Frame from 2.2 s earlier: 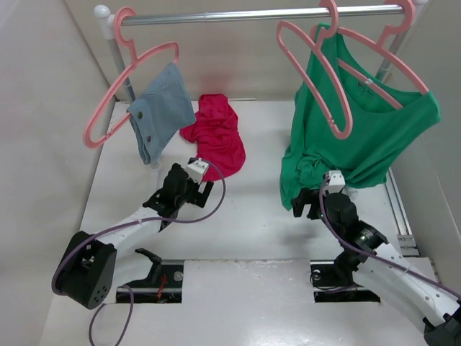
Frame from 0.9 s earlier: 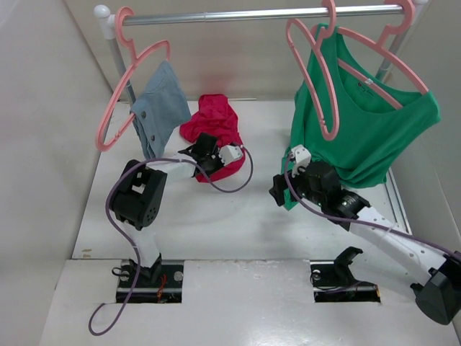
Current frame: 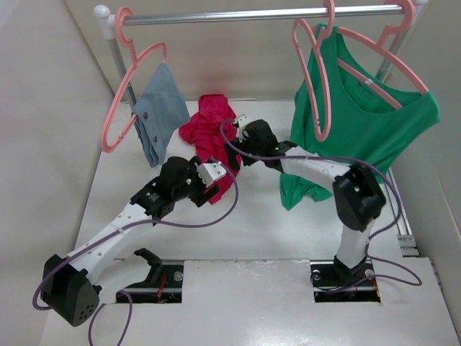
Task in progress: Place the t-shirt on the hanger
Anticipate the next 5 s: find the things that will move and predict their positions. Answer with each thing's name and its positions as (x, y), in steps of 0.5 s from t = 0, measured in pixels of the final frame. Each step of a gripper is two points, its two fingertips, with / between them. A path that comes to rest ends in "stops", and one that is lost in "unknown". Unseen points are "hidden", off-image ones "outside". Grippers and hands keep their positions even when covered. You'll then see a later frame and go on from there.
red t-shirt: (215, 146) (215, 146) (224, 152) (236, 161) (244, 165) (249, 164) (244, 162) (240, 167) (239, 162) (232, 158) (233, 162)
robot's left gripper: (201, 173)/(212, 191) (184, 172)/(201, 185) (195, 174)/(209, 190) (222, 159)/(231, 177) (223, 179)/(224, 182) (202, 139)/(203, 141) (209, 135)/(211, 138) (219, 206)/(219, 208) (214, 206)/(215, 209) (212, 209)/(212, 211) (211, 202)/(212, 205)
robot's right gripper: (230, 163)/(249, 152) (235, 161)/(235, 161) (268, 189)/(268, 189) (274, 200)/(274, 200) (281, 195)/(281, 195) (286, 176)/(286, 176) (291, 169)/(291, 169) (288, 182)/(288, 182) (239, 141)/(239, 141) (253, 149)/(253, 149) (261, 176)/(279, 167)

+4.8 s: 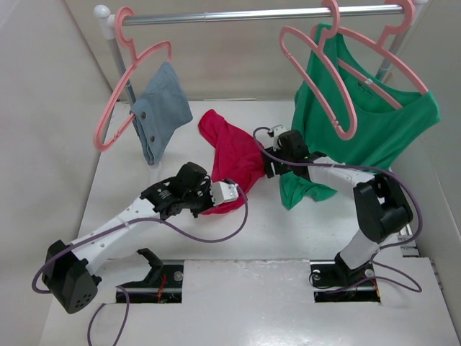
pink plastic hanger: (321, 74) (318, 69) (321, 72) (319, 68) (304, 48) (293, 55) (269, 98) (260, 171) (279, 205) (272, 206) (268, 206)
robot's left gripper: (211, 203)/(212, 205) (210, 203)/(211, 205) (209, 200)/(210, 202) (208, 200)/(209, 202) (207, 199)/(208, 201) (206, 199)/(207, 201) (203, 196)/(204, 197) (200, 191)/(201, 193) (197, 183)/(198, 185) (200, 183)/(201, 185) (201, 181)/(202, 183)
robot's right gripper: (265, 171)/(280, 165) (251, 196)/(268, 178) (250, 138)/(269, 120) (331, 54)/(372, 41) (326, 68)/(328, 67) (327, 74)/(327, 73) (298, 114)/(298, 114) (281, 178)/(282, 178) (300, 212)/(300, 211) (290, 211)/(290, 210) (289, 213)/(289, 213)

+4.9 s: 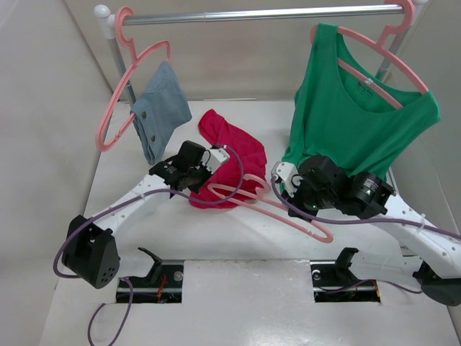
red t-shirt: (229, 162) (228, 162) (216, 162) (211, 166) (211, 171) (211, 170) (210, 172) (209, 172) (208, 172) (205, 174) (203, 175)
pink plastic hanger: (269, 207) (263, 204) (257, 191) (247, 184) (240, 186) (237, 191) (236, 191) (234, 187) (232, 182) (231, 180) (231, 173)
robot's left gripper: (201, 181)/(202, 183) (208, 183)/(209, 185) (224, 162)/(224, 164) (233, 170)/(233, 173) (223, 155)/(223, 179) (216, 167)/(211, 194) (214, 167)/(212, 180) (217, 179)/(216, 183) (221, 173)/(221, 188) (222, 173)/(222, 179) (223, 168)/(223, 173)
robot's right gripper: (289, 213)/(289, 212) (285, 210)/(285, 209) (280, 198)/(280, 198) (273, 194)/(273, 194) (266, 199)/(266, 198) (264, 200)/(264, 200) (263, 201)/(264, 200) (262, 196)/(262, 195) (260, 190)/(260, 190) (258, 188)/(259, 188) (255, 189)/(265, 171)

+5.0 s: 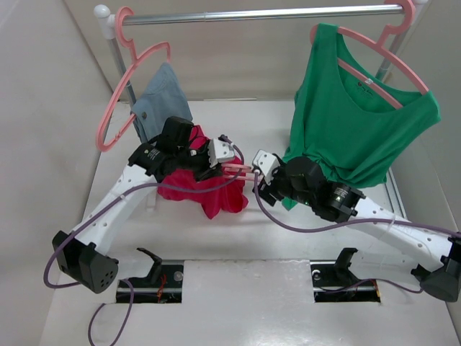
red t-shirt: (203, 175) (201, 179) (201, 180) (202, 180) (203, 180) (212, 184) (215, 184) (211, 186) (214, 189) (215, 191) (221, 189)
pink plastic hanger: (230, 172) (223, 154) (222, 148) (223, 146) (224, 146) (226, 164) (226, 174) (221, 178) (226, 179) (230, 179) (235, 175)
robot's left gripper: (223, 168)/(223, 173) (213, 159)/(215, 162) (214, 156)/(216, 160) (214, 155)/(217, 158) (211, 153)/(214, 156) (208, 177)/(209, 181) (206, 178)/(207, 182) (209, 181)/(210, 185) (214, 186)/(214, 189) (214, 185)/(214, 188) (212, 175)/(212, 178)
robot's right gripper: (255, 189)/(265, 171) (260, 168)/(282, 152) (234, 175)/(250, 165) (225, 180)/(239, 173) (239, 192)/(239, 192) (276, 168)/(276, 168) (287, 164)/(287, 164) (261, 170)/(269, 163) (247, 184)/(250, 166) (242, 191)/(243, 179) (246, 181)/(247, 180)

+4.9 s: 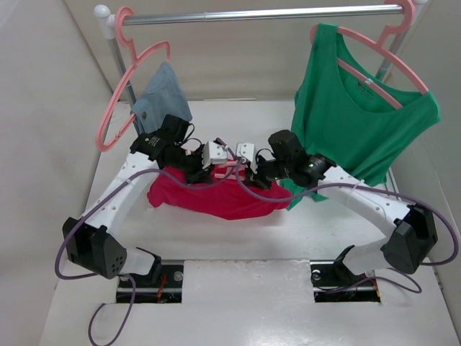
red t-shirt: (216, 189) (245, 187) (263, 184) (267, 184) (265, 186) (262, 183) (263, 186) (264, 189) (266, 182) (289, 151) (304, 124)
pink plastic hanger: (230, 174) (264, 177) (274, 165) (277, 164) (275, 162) (273, 157) (271, 160) (268, 163) (274, 154) (297, 108) (327, 66)
robot's left gripper: (213, 178)/(213, 181) (202, 149)/(207, 170) (200, 141)/(209, 168) (209, 151)/(217, 164) (213, 158)/(216, 162) (208, 147)/(211, 151) (202, 142)/(215, 158) (209, 158)/(218, 167) (208, 148)/(221, 162) (213, 140)/(225, 158) (212, 140)/(224, 158)
robot's right gripper: (243, 183)/(244, 182) (275, 187)/(276, 186) (287, 172)/(287, 171) (287, 175)/(287, 174) (288, 172)/(289, 171) (286, 165)/(287, 164) (282, 173)/(282, 172) (279, 175)/(279, 174) (284, 163)/(285, 163) (310, 118)/(311, 117) (337, 80)/(338, 79)

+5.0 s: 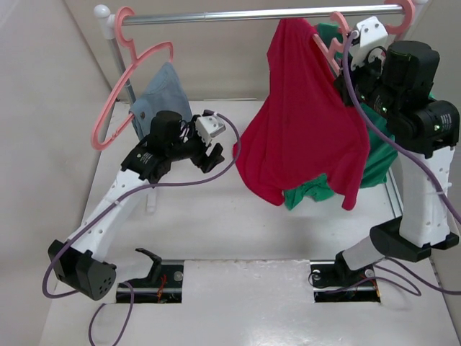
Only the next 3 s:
red t-shirt: (305, 123) (303, 106) (303, 100) (304, 108) stops
pink plastic hanger: (328, 64) (322, 53) (320, 51) (322, 60) stops
robot's left gripper: (212, 140)/(224, 158) (210, 143)/(223, 162) (209, 145)/(222, 163) (210, 147)/(223, 165) (205, 164)/(218, 181) (186, 178)/(202, 191) (181, 177)/(198, 189)
robot's right gripper: (337, 80)/(338, 79) (330, 61)/(332, 60) (314, 78)/(330, 72) (317, 100)/(349, 80) (276, 148)/(294, 115) (253, 204)/(268, 184) (264, 203)/(284, 189)

